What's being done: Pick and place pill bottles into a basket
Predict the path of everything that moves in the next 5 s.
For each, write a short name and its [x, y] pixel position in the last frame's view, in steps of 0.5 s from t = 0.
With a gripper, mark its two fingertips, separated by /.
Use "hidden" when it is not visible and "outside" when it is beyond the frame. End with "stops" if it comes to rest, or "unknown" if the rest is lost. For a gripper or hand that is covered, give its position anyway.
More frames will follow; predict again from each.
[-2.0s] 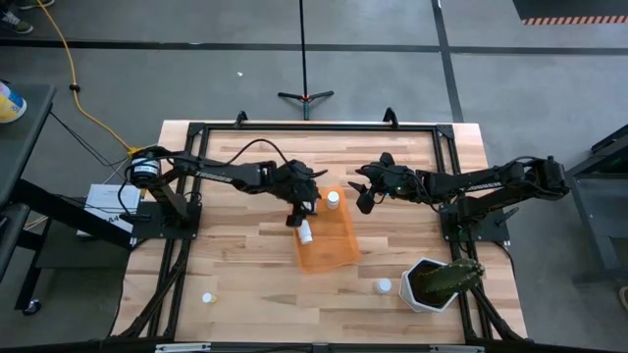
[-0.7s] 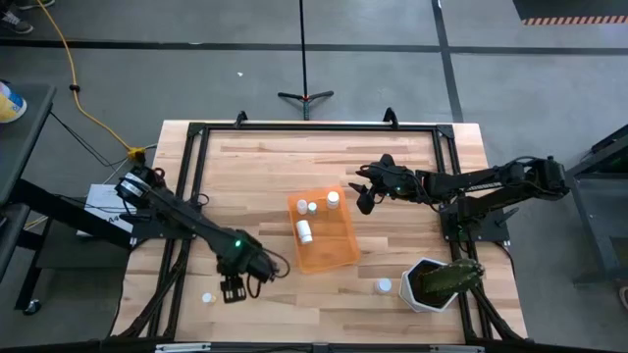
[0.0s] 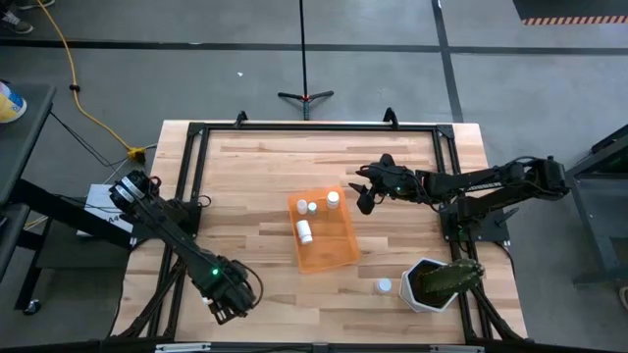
robot's left gripper: [209, 288]/[217, 304] [207, 288]/[214, 303] [205, 291]/[212, 307] [203, 293]/[211, 308] [204, 294]/[210, 307] [206, 295]/[209, 305] [226, 280]/[228, 290] [243, 262]/[243, 271] [264, 239]/[263, 249] [280, 222]/[278, 233] [292, 210]/[289, 220]
robot's right gripper: [349, 183]/[355, 173] [349, 183]/[355, 173] [349, 184]/[355, 174] [349, 184]/[355, 174] [349, 184]/[355, 174] [349, 184]/[355, 174] [349, 184]/[355, 174] [350, 184]/[356, 174] [351, 183]/[357, 172] [360, 171]/[368, 162] [363, 172]/[372, 164]

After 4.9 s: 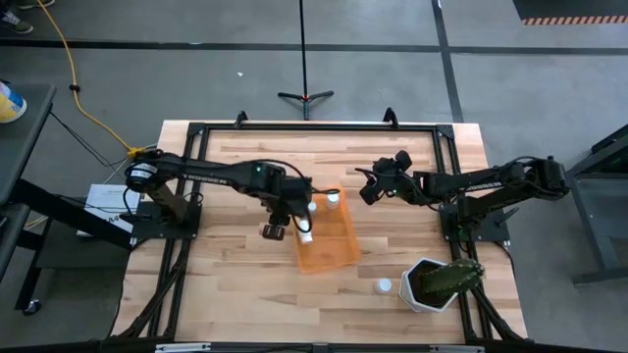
robot's left gripper: [291, 212]/[288, 222] [301, 210]/[298, 219] [314, 209]/[310, 218] [314, 213]/[310, 222] [315, 212]/[310, 224] [309, 201]/[306, 211] [285, 197]/[285, 204] [253, 195]/[253, 202] [245, 194]/[246, 201] stops
robot's right gripper: [363, 172]/[372, 164] [363, 172]/[372, 164] [364, 173]/[372, 164] [364, 173]/[372, 164] [363, 174]/[372, 165] [362, 175]/[371, 166] [361, 174]/[370, 166] [346, 183]/[351, 172] [338, 205]/[337, 191] [330, 224]/[328, 208] [348, 260]/[349, 243]

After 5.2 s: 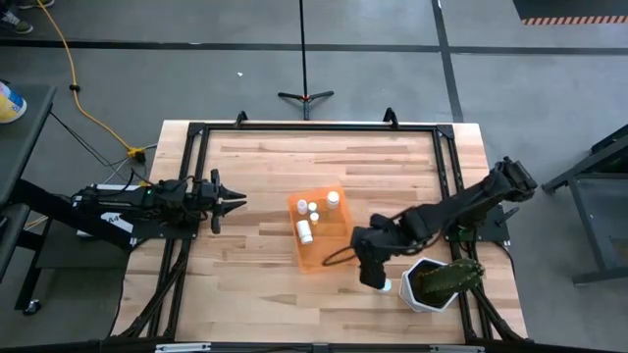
robot's right gripper: [359, 267]/[362, 250] [372, 290]/[375, 274] [377, 290]/[379, 273] [381, 292]/[382, 274] [382, 294]/[382, 276] [381, 289]/[382, 279] [348, 267]/[347, 256] [331, 225]/[330, 215] [332, 227]/[331, 216] [319, 220]/[317, 207] [298, 183]/[298, 176]

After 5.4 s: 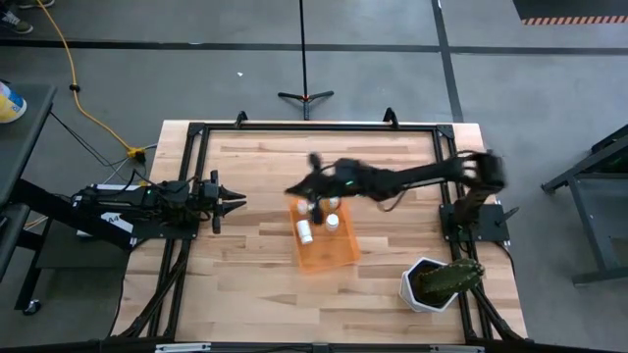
robot's right gripper: [285, 192]/[285, 192] [355, 182]/[355, 182] [379, 186]/[379, 186] [389, 188]/[389, 188] [388, 193]/[388, 193] [390, 197]/[390, 197] [395, 195]/[395, 195] [394, 196]/[394, 196] stops

